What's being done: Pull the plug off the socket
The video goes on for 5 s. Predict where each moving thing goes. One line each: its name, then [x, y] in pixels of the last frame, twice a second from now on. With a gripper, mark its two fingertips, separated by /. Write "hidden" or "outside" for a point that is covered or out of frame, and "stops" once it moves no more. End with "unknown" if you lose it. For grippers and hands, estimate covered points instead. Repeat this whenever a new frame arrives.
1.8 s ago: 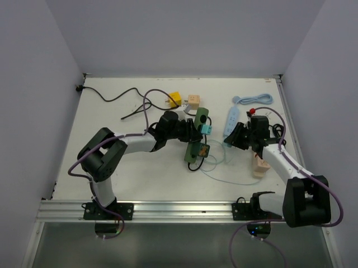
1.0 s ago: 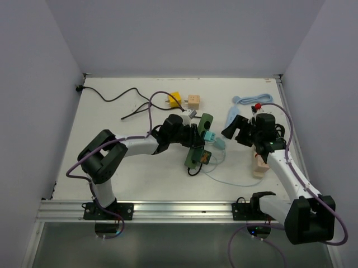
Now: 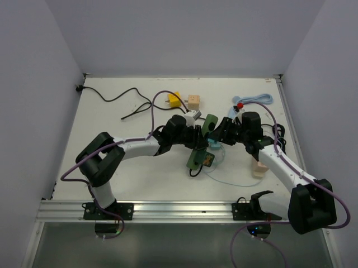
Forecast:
green power strip: [202, 142] [203, 140] [203, 141] [201, 141] [183, 137] [185, 134] [183, 133] [182, 133] [183, 133] [186, 133] [190, 132]
teal plug adapter: [212, 138] [213, 138] [213, 139] [211, 138] [216, 141] [214, 140] [209, 137] [205, 137] stops
dark green cube adapter: [205, 159] [206, 157] [206, 159] [204, 159] [191, 149] [191, 149] [189, 149] [188, 150] [189, 149] [193, 147] [197, 146]
robot's left gripper: [204, 143]/[208, 145] [202, 140]/[208, 142] [203, 142]/[208, 144] [202, 142]/[206, 143] [184, 137]/[189, 137] [185, 135]/[190, 135] [184, 133]/[188, 135] [183, 134]/[188, 135] [183, 134]/[188, 135] [189, 133]/[194, 133] [193, 133]/[198, 133]
robot's right gripper: [209, 136]/[215, 137] [210, 134]/[214, 135] [211, 136]/[215, 137] [209, 136]/[213, 136] [215, 136]/[219, 137] [211, 137]/[216, 138] [208, 133]/[217, 135] [210, 127]/[220, 129] [207, 139]/[218, 142] [192, 152]/[206, 152] [191, 149]/[203, 149]

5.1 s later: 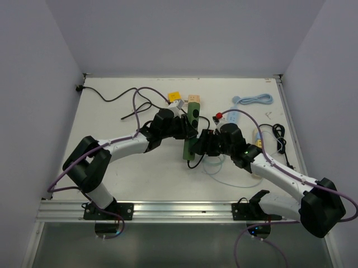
green power strip: [191, 131] [192, 132] [194, 130] [195, 131] [193, 132] [187, 130] [175, 128] [175, 127] [175, 126] [178, 124] [186, 120]
dark green cube adapter: [199, 146] [199, 147] [200, 146] [202, 147] [201, 148] [201, 146] [207, 143] [218, 144] [215, 150] [215, 152] [220, 154]
robot's left gripper: [193, 132]/[198, 132] [192, 132]/[197, 133] [193, 130]/[199, 131] [196, 131]/[201, 131] [194, 132]/[198, 132] [184, 130]/[189, 131] [176, 129]/[181, 129] [175, 127]/[180, 127] [176, 126]/[181, 126] [180, 125]/[185, 125] [186, 120]/[190, 120]
robot's right gripper: [191, 148]/[201, 148] [192, 149]/[201, 149] [193, 149]/[203, 149] [195, 149]/[206, 148] [195, 150]/[204, 148] [196, 150]/[205, 147] [201, 148]/[212, 146] [211, 145]/[221, 147] [209, 154]/[219, 155] [208, 155]/[221, 158] [217, 143]/[231, 145]

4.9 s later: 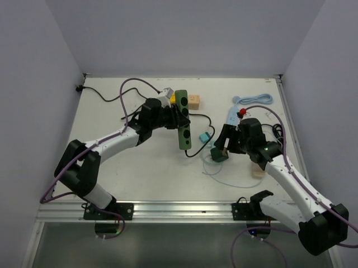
green power strip: [183, 119] [209, 122] [229, 124] [239, 125] [241, 133] stops
dark green cube adapter: [219, 154] [223, 155] [225, 157] stops
robot's left gripper: [185, 121]/[189, 121] [206, 119]/[210, 119] [234, 131]/[238, 131] [243, 128]/[247, 127] [242, 140]/[245, 139] [240, 140]/[248, 137] [234, 135]/[247, 136] [226, 134]/[239, 137] [203, 117]/[218, 122] [164, 115]/[181, 124] [151, 120]/[170, 129]
robot's right gripper: [215, 144]/[229, 146] [233, 135]/[248, 139] [243, 132]/[259, 139] [243, 133]/[260, 139] [244, 133]/[261, 140] [244, 132]/[261, 140] [248, 129]/[266, 137] [250, 128]/[267, 136] [260, 131]/[272, 138] [257, 138]/[268, 143] [256, 143]/[263, 145]

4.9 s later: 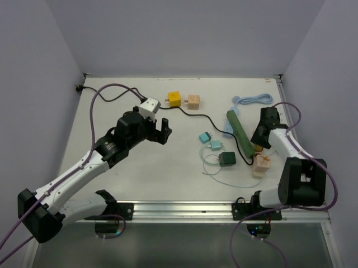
green power strip: [241, 134] [241, 134] [242, 133] [254, 133] [254, 133] [251, 133] [249, 133] stops
beige power strip with red sockets: [258, 153] [260, 151] [265, 141] [256, 139] [237, 145] [233, 146] stops
pink cube adapter: [262, 162] [262, 161] [266, 150] [259, 150] [242, 159] [239, 162] [237, 163] [236, 164] [236, 165] [235, 164] [231, 165]
small yellow plug: [260, 145] [261, 144] [268, 134] [260, 131] [243, 140] [239, 142] [238, 143] [238, 143] [238, 143] [239, 143] [237, 144]
light blue charger with cable: hidden hidden hidden [262, 122] [246, 130] [242, 132] stops
robot's left gripper: [153, 122]/[171, 130] [150, 120]/[168, 128] [150, 120]/[168, 128] [161, 123]/[178, 131] [188, 135]/[201, 143] [208, 142]/[220, 148] [223, 145]/[234, 151] [230, 150]/[236, 153] [231, 150]/[236, 153] [230, 148]/[236, 151] [229, 151]/[233, 153]
robot's right gripper: [256, 143]/[263, 145] [259, 140]/[265, 142] [268, 129]/[274, 131] [259, 126]/[265, 129] [240, 136]/[244, 139] [237, 138]/[241, 140] [237, 138]/[241, 140] [236, 139]/[240, 141] [237, 139]/[241, 141] [237, 138]/[241, 140] [236, 141]/[241, 143]

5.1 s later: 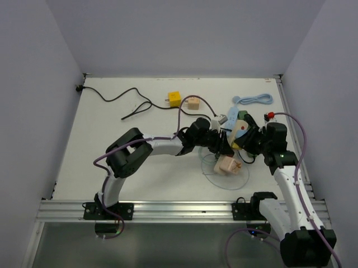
dark green cube adapter: [222, 156] [220, 155] [219, 155] [219, 155] [219, 155] [218, 154] [207, 151] stops
beige power strip with red sockets: [231, 147] [229, 145] [231, 145] [231, 145] [229, 145] [231, 141] [224, 140] stops
pink cube adapter: [230, 165] [226, 164] [230, 164] [230, 164] [226, 164] [230, 160] [226, 158] [225, 157] [223, 155] stops
small yellow plug: [237, 145] [234, 144] [236, 144] [237, 143] [234, 143] [238, 140] [239, 137] [243, 141] [237, 149] [234, 146] [231, 151]
light blue charger with cable: [242, 135] [240, 134] [241, 134] [242, 133] [240, 133] [243, 130] [236, 129] stops
robot's left gripper: [229, 151]/[233, 153] [226, 149]/[230, 150] [228, 149]/[232, 151] [229, 150]/[233, 151] [226, 149]/[229, 150] [228, 145]/[232, 146] [221, 144]/[226, 145] [222, 144]/[226, 145] [221, 142]/[226, 143] stops
robot's right gripper: [236, 141]/[241, 143] [234, 140]/[238, 143] [235, 140]/[240, 142] [236, 140]/[241, 142] [235, 140]/[239, 142] [237, 137]/[241, 139] [238, 132]/[243, 135] [244, 135]/[249, 137] [236, 143]/[241, 145] [233, 141]/[237, 143] [229, 140]/[237, 143]

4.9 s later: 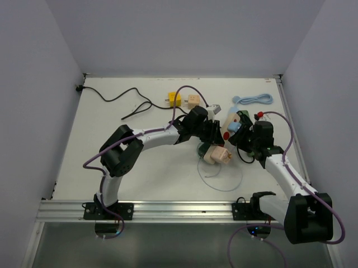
small yellow plug: [231, 150] [228, 159] stops
light blue charger with cable: [234, 127] [235, 128] [232, 129] [232, 130] [235, 130] [237, 132] [234, 132] [234, 131] [237, 132] [239, 133] [236, 147]
robot's left gripper: [220, 142]/[224, 143] [219, 142]/[224, 143] [217, 143]/[221, 145] [217, 144]/[222, 146] [219, 143]/[224, 145] [222, 145]/[227, 147] [220, 146]/[223, 146] [220, 144]/[223, 145] [223, 144]/[228, 146] [215, 137]/[219, 138] [218, 136]/[222, 136]
robot's right gripper: [229, 139]/[237, 143] [233, 135]/[241, 139] [230, 130]/[240, 136] [231, 126]/[236, 131] [233, 127]/[237, 130] [236, 128]/[240, 131] [234, 128]/[238, 131] [234, 128]/[238, 130] [238, 129]/[242, 131] [237, 130]/[241, 133] [234, 145]/[239, 147]

